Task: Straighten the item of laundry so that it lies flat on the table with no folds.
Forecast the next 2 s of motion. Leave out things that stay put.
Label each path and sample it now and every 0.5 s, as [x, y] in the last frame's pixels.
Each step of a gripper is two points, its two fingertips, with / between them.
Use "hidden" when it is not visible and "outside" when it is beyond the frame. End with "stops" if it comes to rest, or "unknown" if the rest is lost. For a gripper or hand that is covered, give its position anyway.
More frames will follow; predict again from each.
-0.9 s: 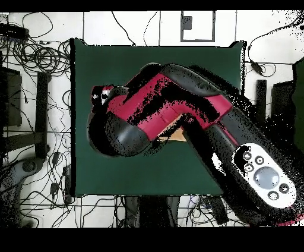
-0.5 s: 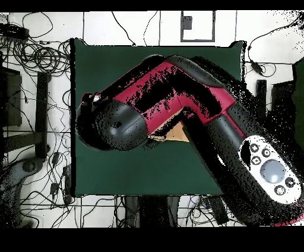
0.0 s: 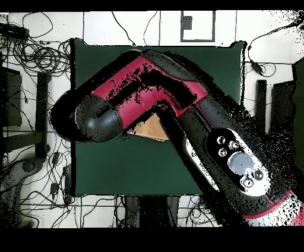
gripper: [103, 95]/[116, 98] [103, 94]/[116, 96] [109, 89]/[121, 90] [110, 90]/[120, 92] [104, 89]/[113, 93]

